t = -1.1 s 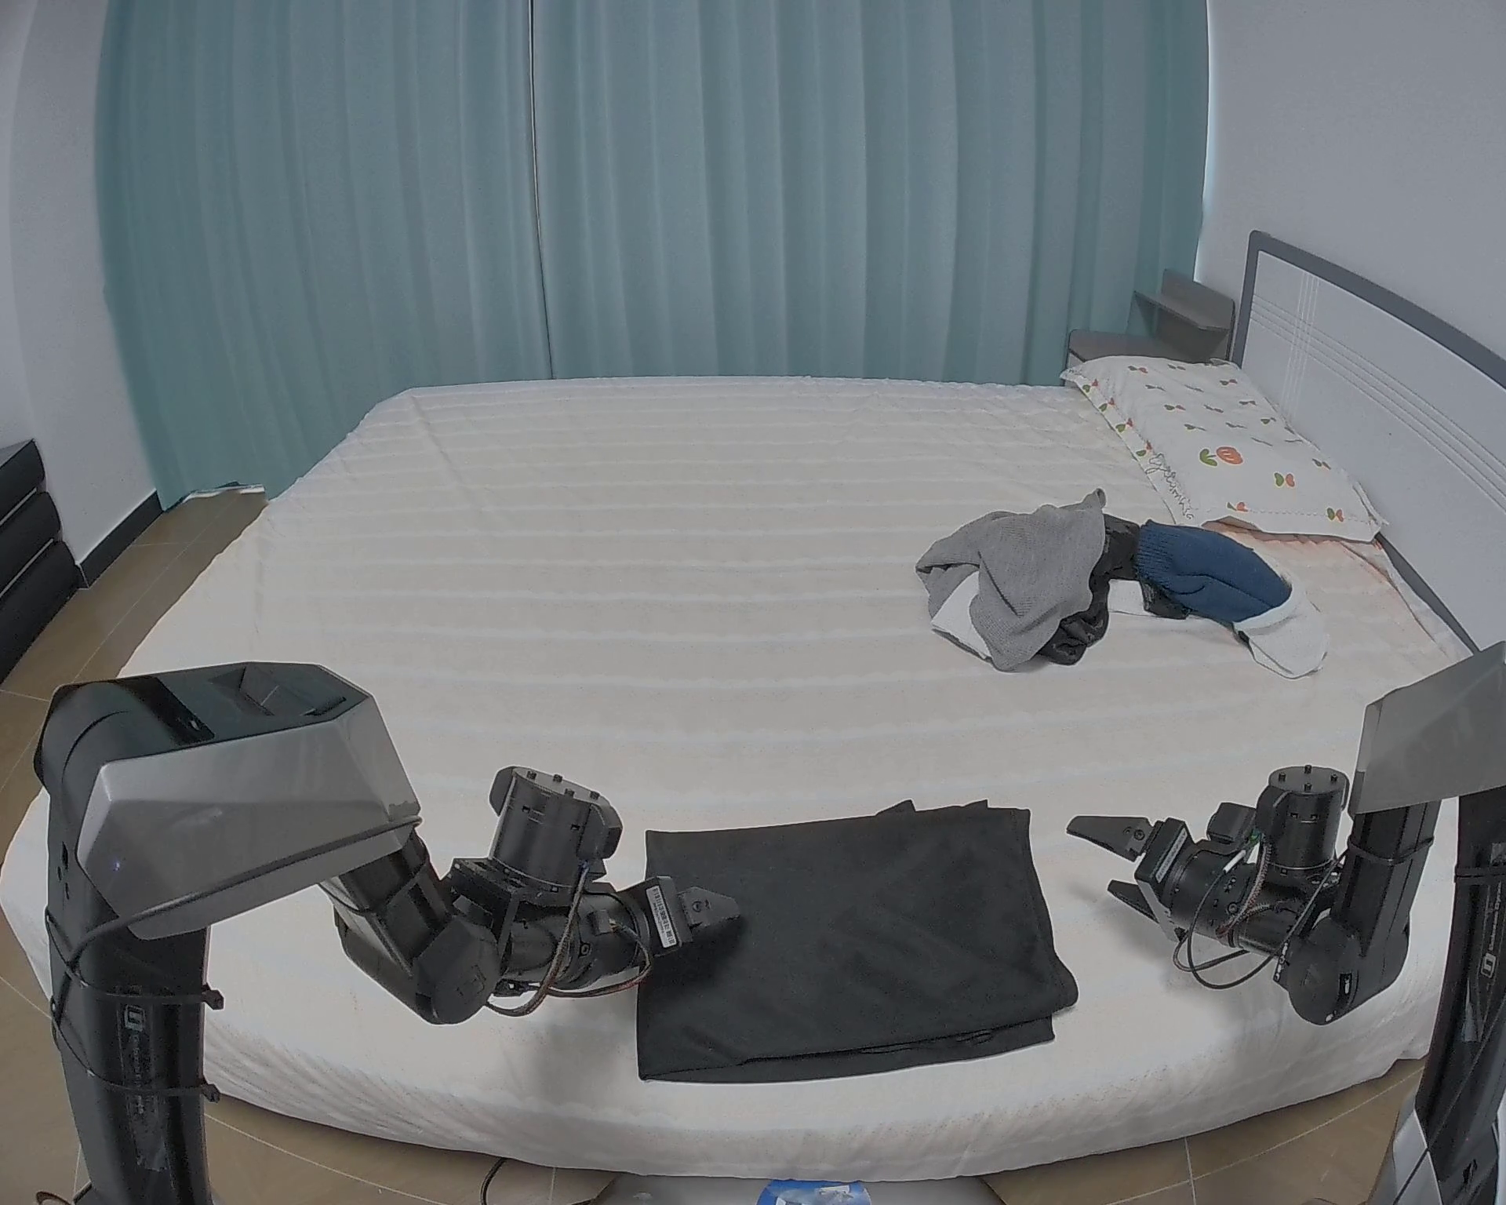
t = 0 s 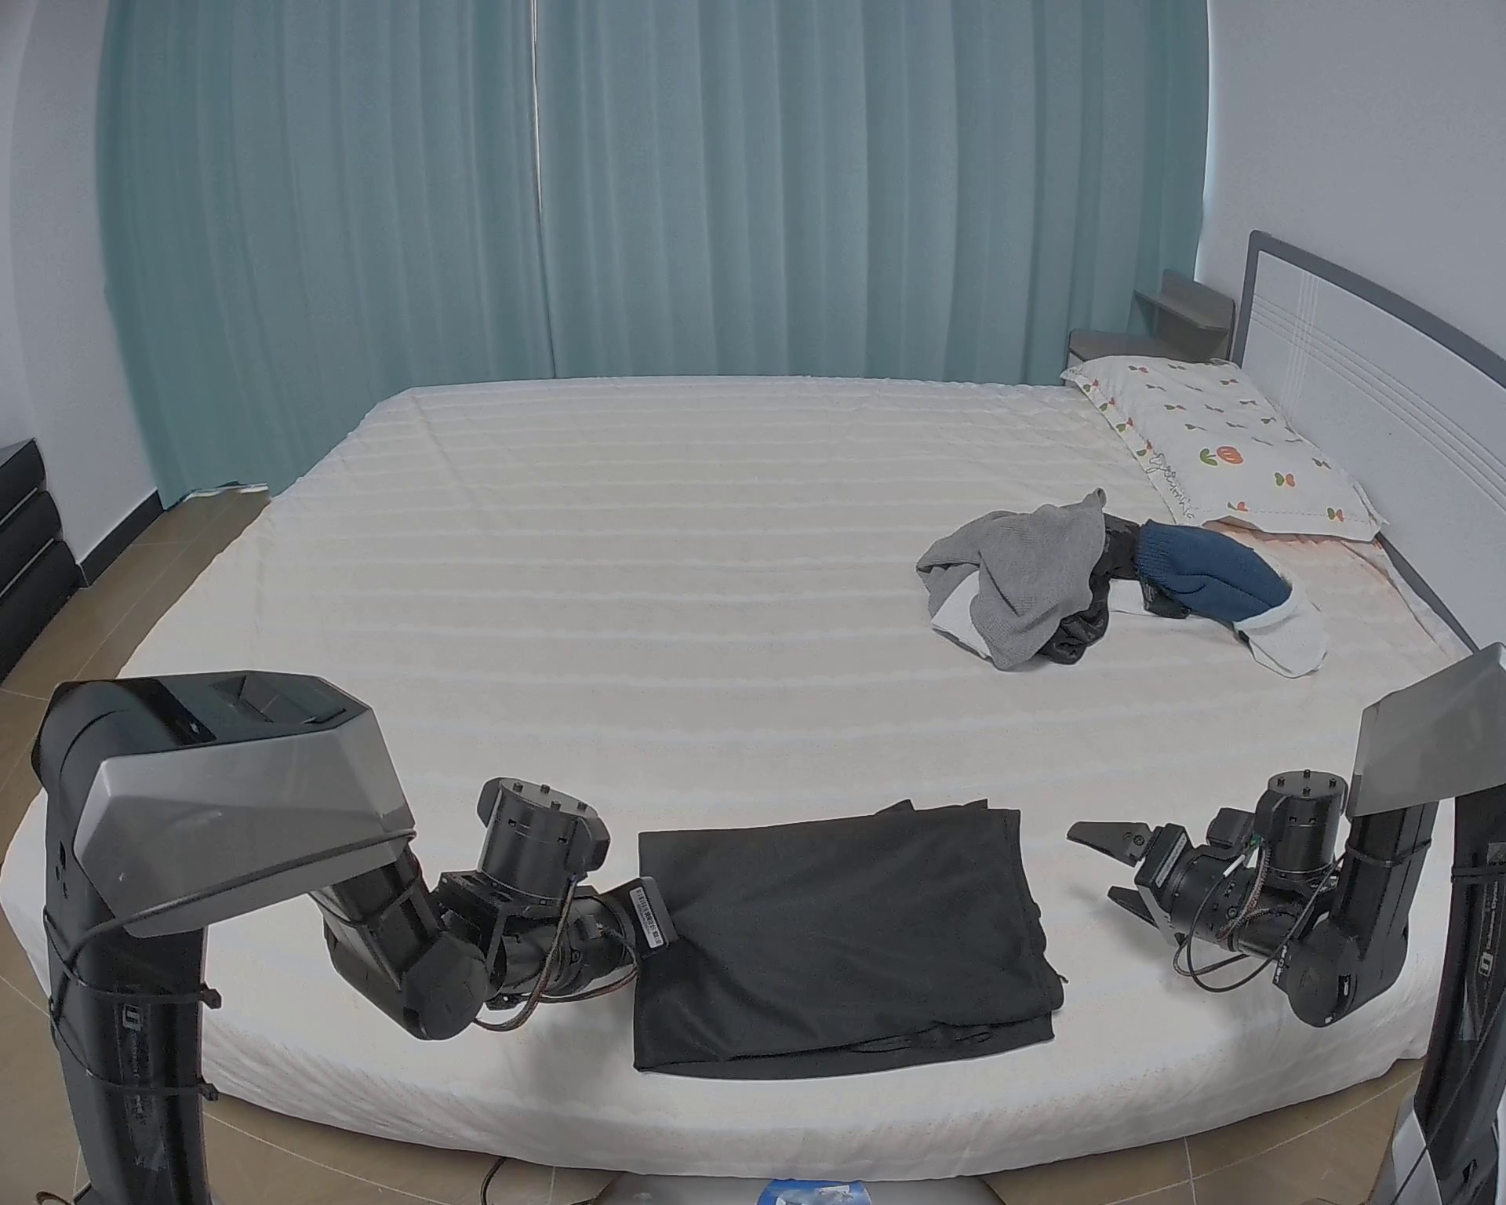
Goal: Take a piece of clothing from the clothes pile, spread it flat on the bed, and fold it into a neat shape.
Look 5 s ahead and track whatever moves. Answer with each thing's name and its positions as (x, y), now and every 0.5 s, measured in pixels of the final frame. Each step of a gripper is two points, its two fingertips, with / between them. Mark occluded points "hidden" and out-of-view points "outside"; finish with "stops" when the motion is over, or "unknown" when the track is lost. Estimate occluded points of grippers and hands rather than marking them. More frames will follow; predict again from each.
folded black garment: (842, 941) (838, 946) (819, 951) (802, 954) (792, 963) stops
robot's left gripper: (658, 927)/(664, 924) (637, 927)/(644, 924) (619, 921)/(626, 918) (597, 919)/(603, 916) (591, 927)/(598, 923) (551, 949)/(641, 897) (550, 917)/(635, 856) (501, 875)/(581, 804) (327, 763)/(414, 681) (60, 734)/(131, 660) outside
robot's right gripper: (1078, 821)/(1115, 881) (1071, 831)/(1109, 890) (1059, 838)/(1100, 896) (1055, 839)/(1096, 897) (1053, 839)/(1094, 897) (1050, 840)/(1091, 897) (1051, 843)/(1093, 899) (1084, 809)/(1123, 869) (1230, 737)/(1268, 780) (1342, 817)/(1384, 815) (1373, 1063)/(1427, 979)

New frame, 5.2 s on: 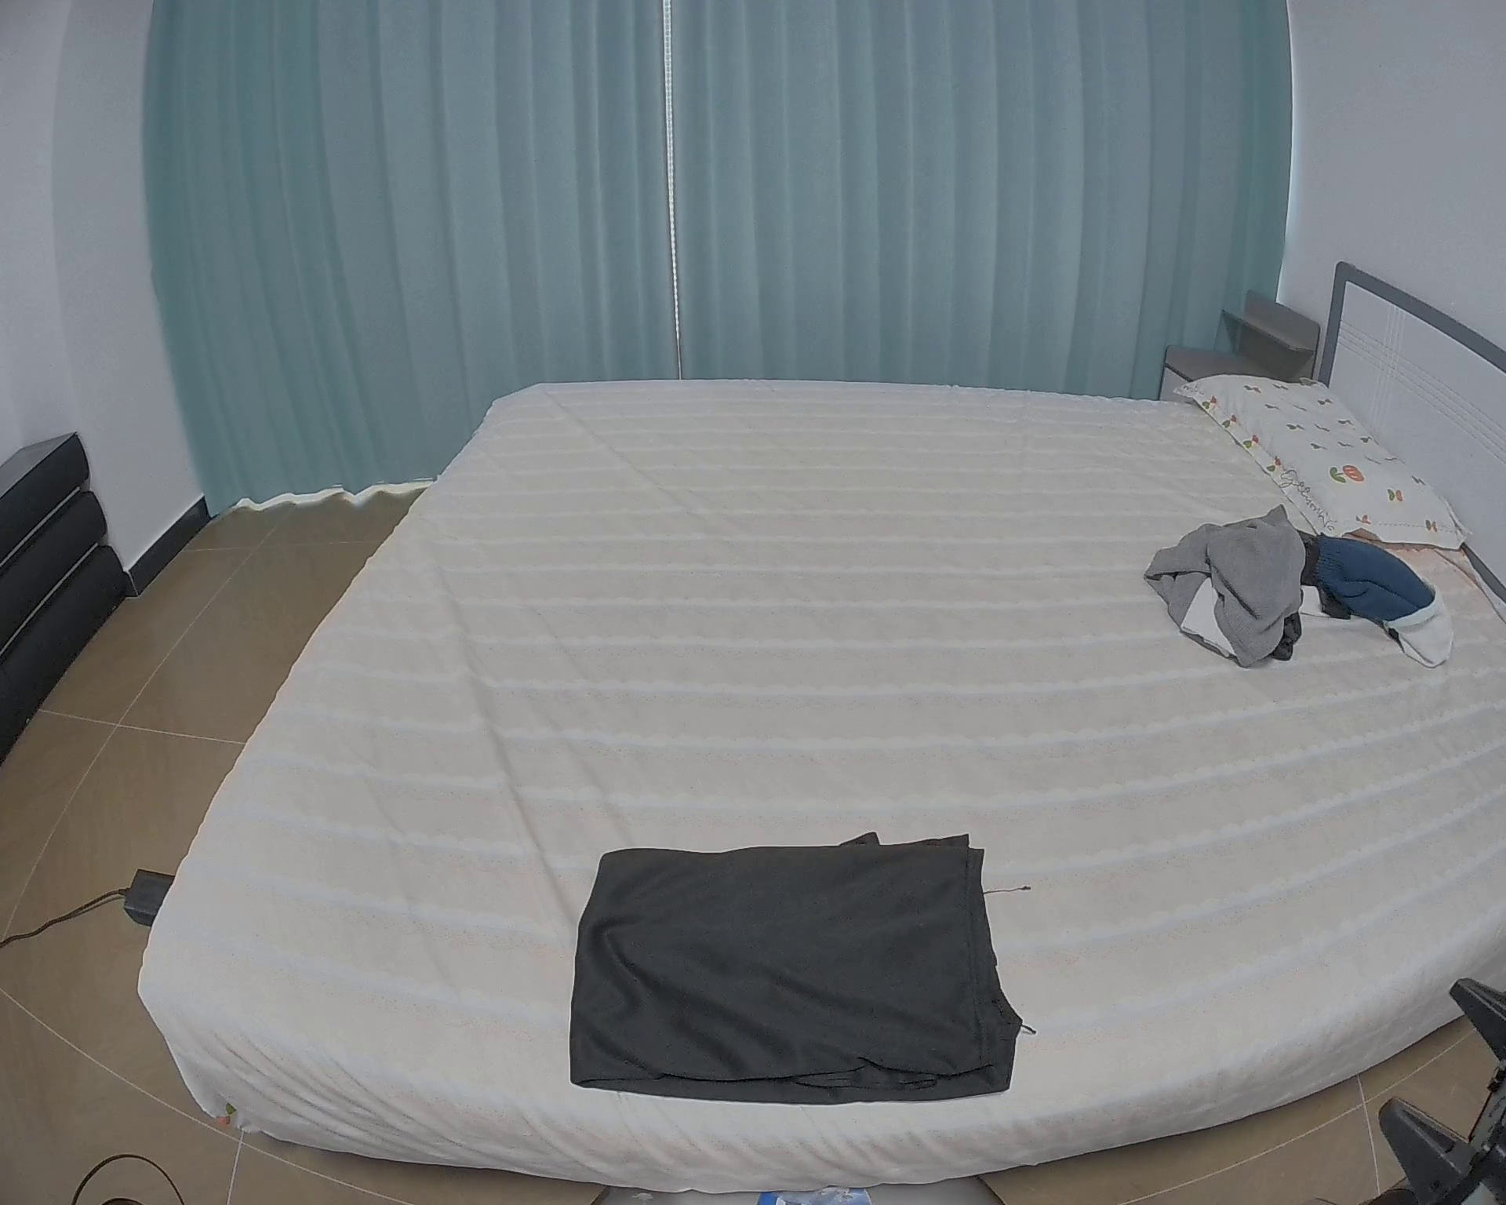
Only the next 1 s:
robot's left gripper: outside outside (19, 980)/(100, 997)
robot's right gripper: (1405, 1086)/(1471, 973) (1429, 1025)/outside (1403, 1033)/(1491, 944)

